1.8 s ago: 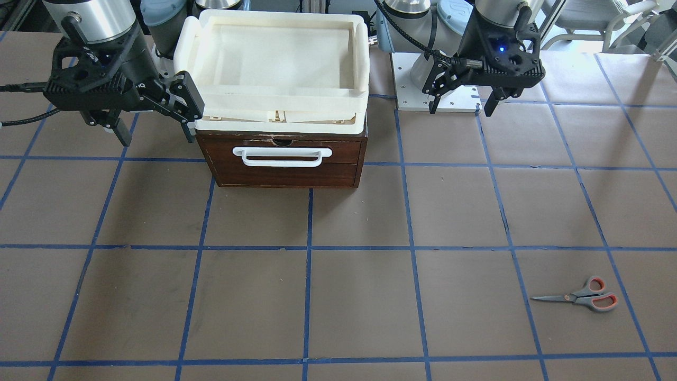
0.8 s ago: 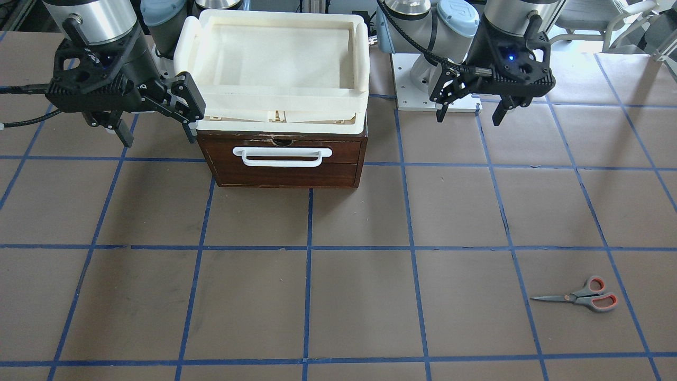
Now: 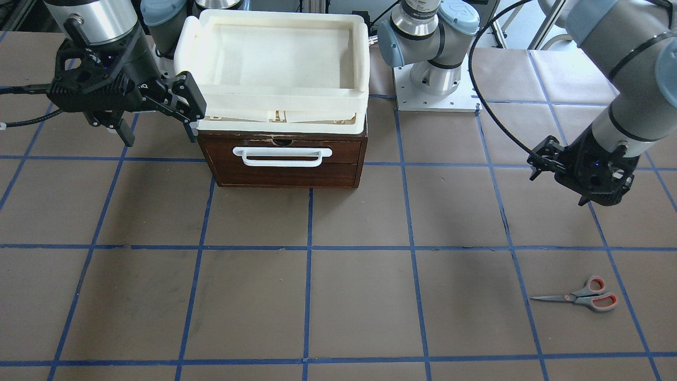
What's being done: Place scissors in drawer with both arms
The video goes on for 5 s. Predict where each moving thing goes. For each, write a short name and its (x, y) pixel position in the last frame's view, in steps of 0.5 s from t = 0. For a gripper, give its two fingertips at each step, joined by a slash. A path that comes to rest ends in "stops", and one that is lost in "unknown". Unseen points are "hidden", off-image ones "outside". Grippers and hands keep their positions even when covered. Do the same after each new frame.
robot's left gripper: (575, 200)/(531, 178) (605, 242)/(576, 206) (607, 271)/(593, 233) (600, 288)/(587, 252) (597, 296)/(579, 261) (590, 308)/(572, 274) (584, 311)/(568, 276) (580, 311)/(565, 277) (580, 311)/(566, 281) (575, 305)/(568, 291) (580, 305)/(573, 290)
robot's right gripper: (195, 139)/(136, 142) (195, 139)/(137, 141) (228, 141)/(173, 147) (280, 145)/(237, 169) (294, 154)/(266, 187) (287, 162)/(278, 201) (282, 160)/(280, 200) (280, 155)/(278, 194) (279, 155)/(278, 194) (281, 165)/(280, 199) (281, 176)/(281, 207)

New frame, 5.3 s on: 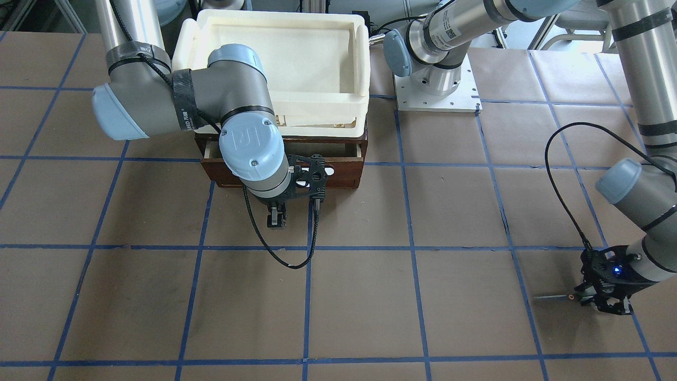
scissors with orange-grey handles: (584, 295) (574, 289) (564, 283) (545, 270) (515, 251) (486, 231) (451, 211) (410, 198) (370, 186) (344, 186) (322, 189)
wooden drawer with white handle: (282, 133) (282, 150) (281, 166) (280, 177) (280, 182) (280, 188) (280, 191) stops
robot's left gripper: (583, 304)/(577, 291) (584, 302)/(578, 289) (571, 295)/(566, 281) (546, 285)/(543, 271) (526, 272)/(522, 257) (490, 245)/(486, 230) (446, 215)/(442, 200) (412, 204)/(409, 190) (365, 191)/(362, 177) (315, 189)/(315, 175) (298, 196)/(298, 182)
robot's right gripper: (280, 186)/(279, 218) (283, 207)/(282, 239) (278, 224)/(277, 257) (279, 239)/(277, 272) (281, 246)/(280, 280) (282, 252)/(281, 286) (277, 254)/(274, 291) (266, 241)/(250, 288) (216, 205)/(173, 247) (191, 148)/(134, 171) (189, 127)/(131, 130)

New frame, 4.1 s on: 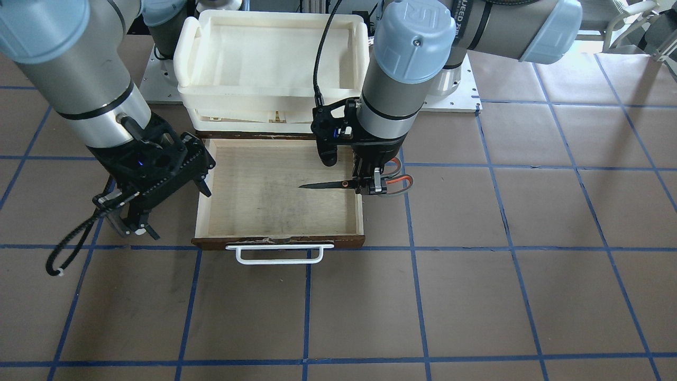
scissors with orange-grey handles: (364, 184) (341, 187) (319, 189) (296, 191) stops
robot's left gripper: (360, 190)/(357, 176) (309, 189)/(309, 175) (297, 197)/(297, 184) (289, 198)/(289, 186) (287, 192)/(287, 180) (284, 196)/(286, 173) (299, 192)/(297, 161) (408, 181)/(385, 149) (506, 159)/(460, 139) (523, 138)/(475, 132) (531, 133)/(478, 129)
robot's right gripper: (209, 196)/(163, 235) (191, 145)/(133, 165) (187, 126)/(129, 127) stops

